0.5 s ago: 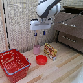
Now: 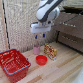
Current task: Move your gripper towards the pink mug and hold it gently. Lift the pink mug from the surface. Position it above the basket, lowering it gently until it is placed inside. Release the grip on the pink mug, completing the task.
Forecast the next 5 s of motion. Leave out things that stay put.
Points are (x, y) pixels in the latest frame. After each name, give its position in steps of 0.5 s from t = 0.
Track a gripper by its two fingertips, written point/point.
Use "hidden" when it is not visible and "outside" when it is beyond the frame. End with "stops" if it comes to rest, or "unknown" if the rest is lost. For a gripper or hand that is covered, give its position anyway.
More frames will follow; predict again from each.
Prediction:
pink mug: (37, 50) (37, 50) (37, 50) (37, 50) (37, 50) (37, 50) (37, 48) (38, 41) (39, 34) (37, 27) (33, 22)
gripper: (44, 37)/(37, 38) (45, 41)/(38, 42) (44, 45)/(37, 45) (45, 48)/(38, 48) (45, 49)/(38, 49) (43, 50)/(40, 50) (41, 48)/(41, 48) (43, 40)/(42, 40) (45, 34)/(44, 34) (43, 25)/(43, 25) (38, 20)/(38, 20)

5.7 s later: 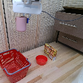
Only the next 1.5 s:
pink mug: (21, 24) (13, 35) (10, 48) (11, 62)
gripper: (26, 22)/(26, 22) (16, 31)/(15, 31) (14, 48)/(13, 48) (14, 61)/(13, 61)

